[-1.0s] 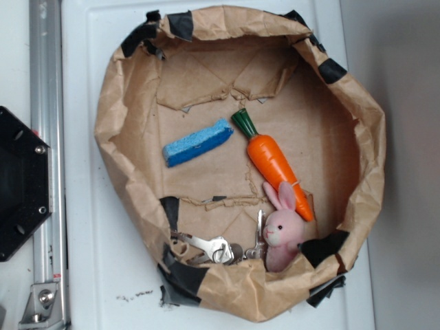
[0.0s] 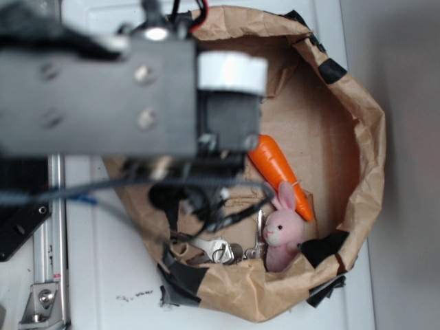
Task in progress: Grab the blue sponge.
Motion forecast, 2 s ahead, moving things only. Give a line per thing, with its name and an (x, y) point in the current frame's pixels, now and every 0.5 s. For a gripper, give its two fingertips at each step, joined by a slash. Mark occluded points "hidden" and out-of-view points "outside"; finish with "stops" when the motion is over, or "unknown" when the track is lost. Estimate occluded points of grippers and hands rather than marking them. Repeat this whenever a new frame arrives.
black robot gripper: (206, 186)/(199, 103) (219, 167)/(195, 106) (219, 184)/(189, 113) (213, 183)/(192, 120) (223, 172)/(217, 141)

